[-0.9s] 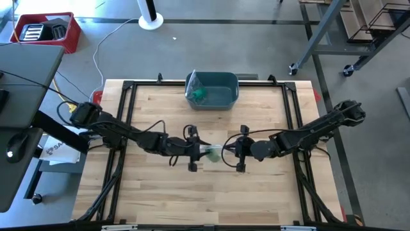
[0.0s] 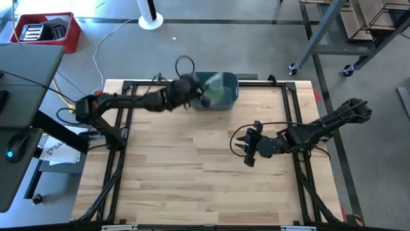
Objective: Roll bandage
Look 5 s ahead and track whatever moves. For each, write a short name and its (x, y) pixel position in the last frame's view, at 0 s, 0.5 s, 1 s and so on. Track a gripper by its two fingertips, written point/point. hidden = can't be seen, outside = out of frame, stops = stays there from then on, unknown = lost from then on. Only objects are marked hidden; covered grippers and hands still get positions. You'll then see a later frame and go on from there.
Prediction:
bagged light green bandage roll: (213, 89) (209, 86) (203, 88) stops
robot's left gripper: (209, 86)/(209, 86) (212, 83)/(212, 83) (200, 79)/(203, 80) (181, 90)/(184, 93) (170, 118)/(170, 119) (161, 121)/(161, 121) (159, 122)/(159, 123) (161, 124)/(161, 124) (163, 126)/(163, 127) (162, 130)/(162, 131) (162, 130)/(162, 131)
robot's right gripper: (235, 144)/(236, 140) (235, 144)/(236, 140) (235, 144)/(236, 140) (238, 145)/(239, 141) (252, 137)/(252, 135) (254, 131)/(254, 130) (258, 134)/(258, 133) (260, 133)/(259, 132) (256, 134)/(256, 133) stops

